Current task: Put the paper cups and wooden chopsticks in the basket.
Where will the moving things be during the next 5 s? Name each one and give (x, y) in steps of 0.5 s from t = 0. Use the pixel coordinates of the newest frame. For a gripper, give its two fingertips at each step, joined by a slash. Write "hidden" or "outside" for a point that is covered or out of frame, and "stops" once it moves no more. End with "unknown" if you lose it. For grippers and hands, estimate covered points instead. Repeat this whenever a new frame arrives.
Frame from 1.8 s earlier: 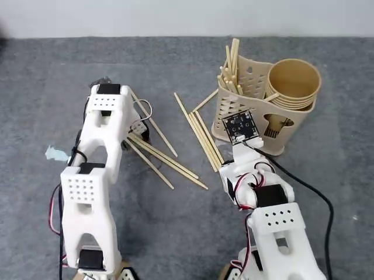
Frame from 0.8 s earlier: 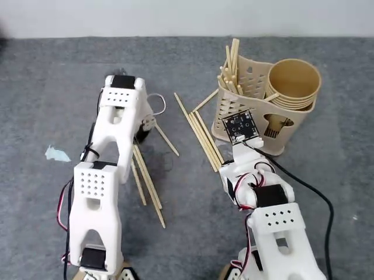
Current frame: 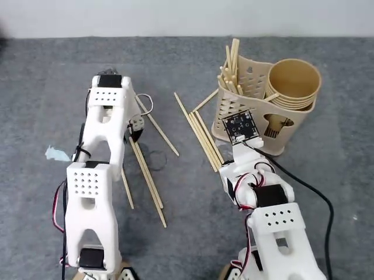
wooden chopstick: (120, 164) (120, 164) (120, 164) (120, 164) (120, 164) (120, 164) (120, 164) (120, 164) (124, 166) (124, 159) (125, 121)
wooden chopstick: (148, 182) (148, 182) (148, 182) (149, 182) (145, 183) (131, 191) (131, 191) (131, 191) (133, 194) (133, 189) (134, 149)
left gripper: (123, 143)/(136, 141) (127, 156)/(143, 153) (134, 155)/(153, 152) (137, 153)/(152, 149) (133, 148)/(142, 146) (121, 139)/(135, 136) (113, 157)/(143, 154) (115, 165)/(134, 163) (120, 167)/(131, 165) (121, 159)/(131, 158) (121, 121)/(131, 118)

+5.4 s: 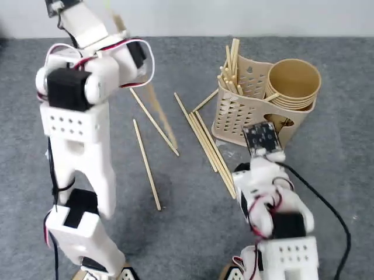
wooden chopstick: (141, 75) (196, 35) (248, 17) (218, 31) (147, 40) stops
wooden chopstick: (149, 85) (201, 42) (252, 26) (246, 45) (225, 87) stops
left gripper: (133, 69)/(142, 65) (178, 15)/(185, 9) (240, 9)/(248, 5) (224, 8)/(236, 1) (191, 13)/(206, 6) (107, 35)/(123, 28) (51, 58)/(68, 51) (38, 78)/(55, 72) (32, 103)/(49, 97) (22, 134)/(38, 127) (18, 147)/(33, 140)
right gripper: (240, 165)/(251, 162) (240, 174)/(251, 171) (232, 177)/(243, 174) (232, 177)/(243, 174) (232, 177)/(243, 174) (232, 177)/(244, 173) (223, 183)/(235, 177) (205, 175)/(219, 168) (180, 165)/(198, 156) (150, 161)/(173, 149) (142, 157)/(164, 144)

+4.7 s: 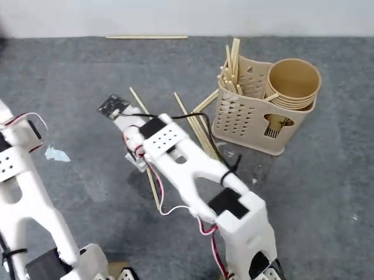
wooden chopstick: (147, 164) (152, 162) (156, 163) (159, 165) (160, 154) (168, 141) (199, 115) (234, 85) (260, 69) (248, 102) (245, 108)
wooden chopstick: (154, 121) (154, 121) (146, 132) (135, 146) (132, 136) (140, 115) (180, 90) (228, 63) (260, 52) (238, 91) (237, 93)
left gripper: (18, 146)/(33, 139) (18, 147)/(33, 141) (19, 149)/(34, 143) (20, 151)/(36, 145) (21, 152)/(37, 146) (24, 156)/(40, 149) (25, 157)/(41, 150) (25, 157)/(41, 150) (25, 157)/(41, 150) (31, 157)/(46, 150) (55, 156)/(70, 150)
right gripper: (138, 160)/(162, 146) (144, 156)/(164, 143) (147, 159)/(161, 149) (148, 164)/(156, 157) (148, 153)/(155, 146) (157, 136)/(164, 130) (191, 100)/(199, 96) (231, 59)/(240, 59) (261, 35)/(272, 36) (250, 71)/(269, 72) (244, 101)/(260, 99)

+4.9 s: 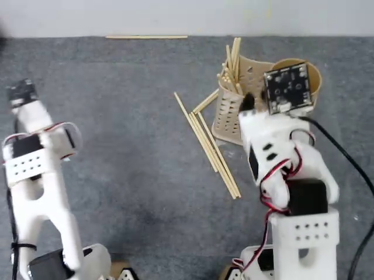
wooden chopstick: (196, 132) (196, 132) (196, 132) (196, 132) (196, 132) (193, 133) (183, 140) (180, 144) (174, 138) (168, 131) (172, 145)
wooden chopstick: (212, 156) hidden hidden hidden hidden (206, 157) (195, 162) (195, 168) (193, 167) (191, 166) (191, 175)
wooden chopstick: (215, 155) hidden hidden hidden hidden (209, 157) (199, 163) (196, 169) (198, 169) (200, 169) (189, 173)
left gripper: (53, 155)/(68, 149) (63, 161)/(78, 155) (71, 165)/(87, 159) stops
right gripper: (249, 93)/(265, 92) (223, 134)/(241, 129) (202, 166)/(221, 158) (201, 164)/(222, 155) (204, 164)/(224, 155) (203, 164)/(220, 157) (194, 167)/(205, 161) (191, 171)/(199, 166) (189, 169)/(198, 164) (188, 168)/(196, 163) (187, 178)/(195, 172)

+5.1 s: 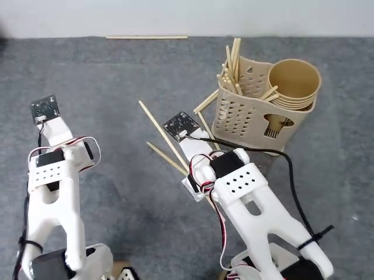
wooden chopstick: (172, 148) (174, 153) (180, 152) (190, 150) (201, 148) (212, 146) stops
wooden chopstick: (192, 177) (194, 181) (197, 181) (199, 182) stops
wooden chopstick: (186, 174) (183, 173) (182, 169) (171, 175) (158, 183) (145, 191) (132, 202) (122, 211) (112, 220) (104, 227) (104, 227)
left gripper: (72, 167)/(88, 162) (72, 167)/(88, 162) (72, 167)/(88, 162) (72, 167)/(88, 162) (72, 167)/(88, 162) (72, 167)/(88, 162) (70, 167)/(85, 162) (58, 173)/(73, 167) (46, 179)/(62, 172) (40, 185)/(55, 178) (56, 189)/(69, 184)
right gripper: (187, 180)/(195, 174) (188, 181)/(197, 176) (192, 180)/(202, 174) (181, 184)/(193, 177) (166, 189)/(180, 181) (151, 195)/(167, 184) (135, 206)/(151, 195) (135, 202)/(152, 191) (135, 197)/(152, 187) (141, 194)/(157, 183) (166, 193)/(183, 184)

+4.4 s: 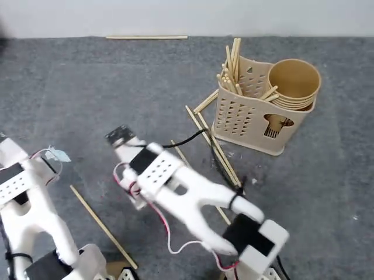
wooden chopstick: (103, 227) (104, 227) (105, 227) (105, 226) (124, 210) (156, 185) (165, 179) (166, 179) (166, 178) (166, 178) (171, 175)
left gripper: (36, 184)/(52, 177) (53, 189)/(66, 183) (69, 193)/(80, 188) (86, 197)/(94, 194) (112, 180)/(120, 177) (144, 159)/(152, 156) (130, 146)/(141, 139) (105, 134)/(119, 124) (74, 143)/(85, 134) stops
right gripper: (136, 194)/(152, 183) (161, 193)/(178, 184) (187, 193)/(203, 184) (212, 192)/(229, 184) (225, 183)/(242, 176) (227, 181)/(245, 174) (213, 182)/(230, 174) (194, 183)/(212, 174) (165, 190)/(182, 180) (160, 194)/(179, 182) (171, 184)/(188, 174)

